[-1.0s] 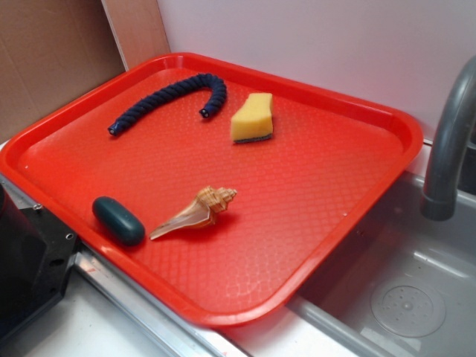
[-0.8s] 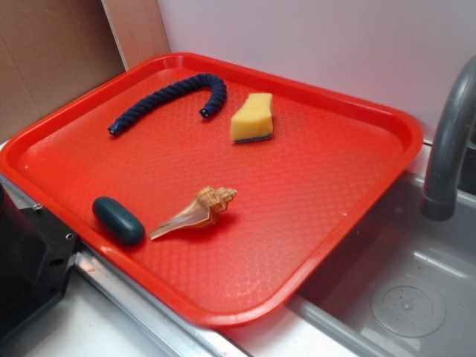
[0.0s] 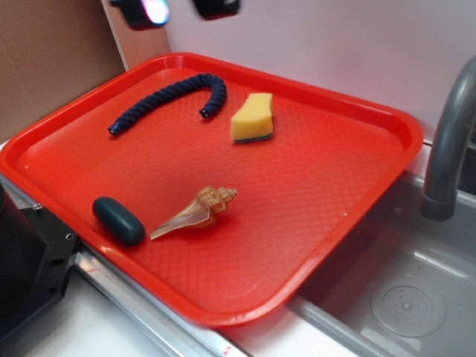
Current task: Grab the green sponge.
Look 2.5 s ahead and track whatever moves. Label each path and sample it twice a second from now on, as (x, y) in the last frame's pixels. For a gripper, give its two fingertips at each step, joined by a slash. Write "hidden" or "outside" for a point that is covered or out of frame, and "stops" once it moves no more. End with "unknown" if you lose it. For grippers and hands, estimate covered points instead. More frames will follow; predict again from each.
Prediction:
yellow sponge with dark green scouring pad: (254, 119) (254, 119) (254, 119) (245, 109) (197, 59) hidden
black robot gripper: (159, 27)/(207, 18) (212, 66)/(265, 54) (222, 100)/(274, 90) (225, 117)/(267, 115) (188, 60)/(213, 63) outside

